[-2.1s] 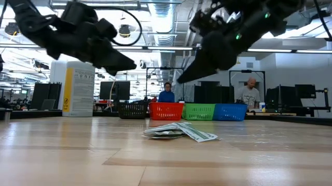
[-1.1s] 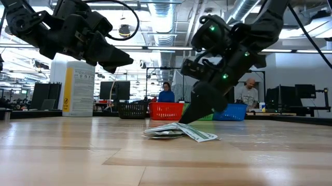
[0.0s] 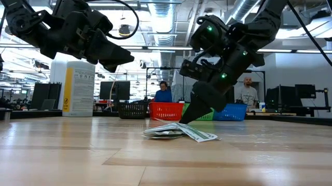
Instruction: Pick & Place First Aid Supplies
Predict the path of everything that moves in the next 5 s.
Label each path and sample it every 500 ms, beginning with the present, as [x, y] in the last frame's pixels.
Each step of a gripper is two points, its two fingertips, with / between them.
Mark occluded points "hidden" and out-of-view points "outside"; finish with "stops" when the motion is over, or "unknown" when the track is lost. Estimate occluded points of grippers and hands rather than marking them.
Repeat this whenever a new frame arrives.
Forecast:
white bandage packet: [169, 122] [155, 100] [150, 86] [145, 76] [144, 75] [151, 71] [161, 71] [164, 83] hidden hidden hidden
robot's left gripper: [133, 59]/[129, 55] [135, 61]/[133, 58] [136, 65]/[134, 59] [140, 81]/[140, 75] [143, 77]/[143, 74] [149, 68]/[149, 68] [156, 62]/[156, 62] [162, 85]/[162, 85] [160, 88]/[163, 87] [164, 89]/[166, 87] [153, 81]/[152, 79]
robot's right gripper: [181, 125]/[181, 125] [166, 99]/[166, 99] [161, 80]/[161, 80] [157, 71]/[157, 71] [156, 69]/[156, 69] [163, 82]/[165, 75] [184, 100]/[186, 91] [189, 104]/[190, 98] [186, 105]/[188, 98] [191, 116]/[187, 109] [182, 91]/[177, 91]

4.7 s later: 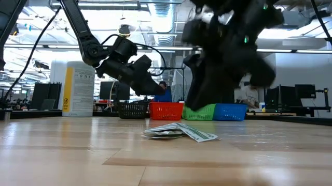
white and green bandage packet: [196, 132] [196, 132] [196, 133] [196, 134] [198, 133] [200, 122] [182, 88] [160, 58] [156, 52] [152, 55] [155, 63]
stack of green-striped packets: [165, 134] [165, 134] [165, 134] [164, 133] [168, 131] [173, 131] [177, 132] stops
robot's left gripper: [163, 94]/[164, 92] [140, 69]/[138, 67] [125, 55]/[120, 51] [125, 57]/[120, 53] [125, 57]/[120, 53] [125, 57]/[120, 53] [126, 51]/[121, 47] [143, 57]/[142, 53] [154, 64]/[155, 59] [155, 62]/[155, 62] [154, 66]/[154, 66]
robot's right gripper: [192, 111]/[187, 107] [181, 98]/[177, 98] [181, 106]/[176, 105] [187, 133]/[181, 130] [189, 135]/[188, 134] [193, 127]/[193, 127] [174, 75]/[174, 75] [161, 43]/[161, 43] [161, 41]/[161, 41] [156, 39]/[156, 39] [166, 59]/[169, 54]

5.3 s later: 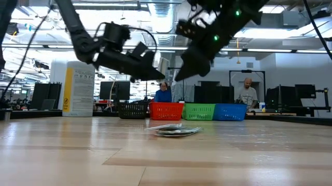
white bandage packet: [162, 127] [162, 127] [162, 127] [162, 127] [162, 127] [160, 124] [162, 115] [165, 106] [161, 88] [156, 72] [155, 69]
robot's left gripper: [162, 77]/[162, 77] [166, 87]/[166, 87] [164, 88]/[167, 86] [155, 75]/[155, 72] [147, 66]/[146, 63] [147, 64]/[144, 60] [147, 64]/[144, 60] [147, 64]/[145, 60] [147, 65]/[145, 60] [148, 68]/[148, 63] [148, 69]/[148, 64]
robot's right gripper: [175, 79]/[178, 74] [185, 94]/[188, 91] [178, 94]/[180, 92] [175, 113]/[173, 113] [175, 117]/[173, 117] [176, 134]/[174, 132] [177, 133]/[176, 133] [175, 124]/[175, 124] [165, 94]/[165, 94] [165, 69]/[165, 69] [163, 64]/[163, 64]

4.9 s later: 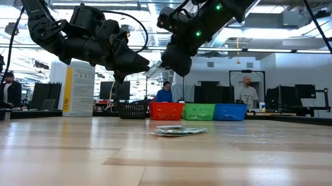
white bandage packet: [155, 69] [155, 70] [155, 71] [156, 69] [152, 64] [149, 62] [152, 61] [163, 67] [163, 90] hidden hidden
robot's left gripper: [148, 68]/[148, 64] [148, 70]/[148, 66] [148, 70]/[148, 66] [148, 71]/[148, 67] [148, 71]/[148, 67] [149, 68]/[149, 66] [152, 66]/[152, 65] [160, 72]/[160, 72] [160, 89]/[160, 89] [161, 89]/[164, 88] [161, 96]/[163, 94]
robot's right gripper: [162, 65]/[162, 65] [162, 61]/[162, 61] [161, 60]/[161, 60] [161, 59]/[161, 59] [162, 54]/[162, 54] [158, 53]/[158, 53] [160, 59]/[164, 53] [180, 83]/[183, 77] [184, 97]/[185, 92] [182, 106]/[182, 102] [178, 110]/[175, 109]

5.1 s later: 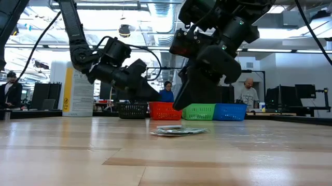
white bandage packet: [169, 127] [169, 127] [167, 128] [163, 128] [157, 124] [151, 116] [143, 98] [140, 76] [141, 66] [142, 65] [143, 64]
robot's left gripper: [160, 100]/[161, 98] [153, 84]/[152, 82] [136, 59]/[133, 56] [136, 59]/[132, 56] [137, 61]/[135, 58] [137, 68]/[136, 65] [135, 77]/[135, 75] [133, 81]/[132, 76] [135, 75]/[134, 71] [136, 70]/[136, 70] [136, 70]/[136, 70]
robot's right gripper: [176, 109]/[174, 109] [177, 110]/[174, 108] [175, 136]/[170, 134] [174, 138]/[174, 138] [164, 129]/[164, 128] [155, 111]/[155, 111] [151, 95]/[151, 95] [150, 65]/[150, 65] [149, 59]/[149, 59] [148, 58]/[148, 58] [151, 63]/[153, 60]

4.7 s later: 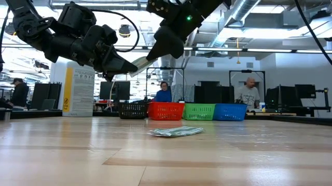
white bandage packet: [142, 65] [143, 63] [147, 57] [159, 63] [166, 87] hidden hidden hidden hidden hidden hidden
robot's left gripper: [136, 70]/[136, 70] [136, 69]/[136, 69] [140, 63]/[140, 63] [150, 60]/[150, 60] [162, 90]/[162, 90] [162, 91]/[163, 91] [163, 96]/[164, 96] [140, 63]/[139, 60] [97, 46]/[91, 40] [56, 25]/[45, 16] [83, 44]/[78, 39]
robot's right gripper: [148, 58]/[148, 58] [161, 74]/[164, 69] [171, 85]/[172, 80] [189, 107]/[190, 103] [191, 110]/[191, 107] [184, 106]/[185, 103] [177, 107]/[178, 104] [162, 86]/[163, 85] [138, 29]/[141, 36] [181, 43]/[185, 48] [179, 72]/[184, 76]

